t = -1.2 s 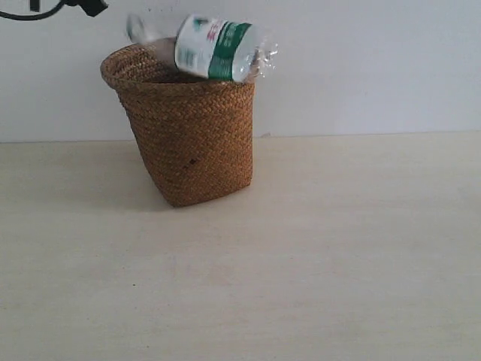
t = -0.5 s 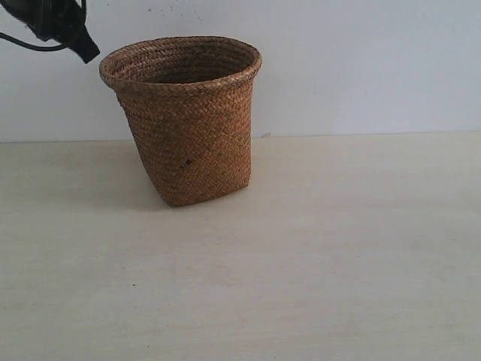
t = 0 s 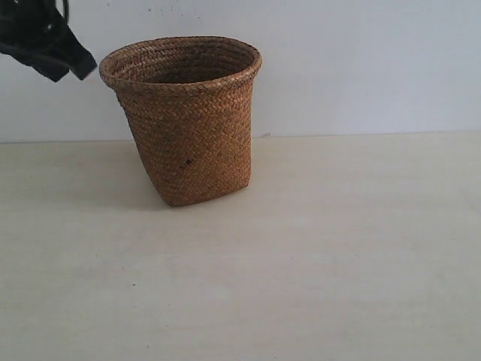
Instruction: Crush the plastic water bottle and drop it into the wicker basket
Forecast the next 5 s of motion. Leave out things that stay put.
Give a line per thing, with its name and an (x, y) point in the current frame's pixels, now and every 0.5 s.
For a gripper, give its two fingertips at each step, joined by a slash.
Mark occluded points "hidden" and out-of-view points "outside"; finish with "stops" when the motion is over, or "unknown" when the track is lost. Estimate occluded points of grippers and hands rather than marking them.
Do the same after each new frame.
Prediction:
robot's left gripper: (55, 69)/(57, 71) outside outside outside outside outside outside outside outside stops

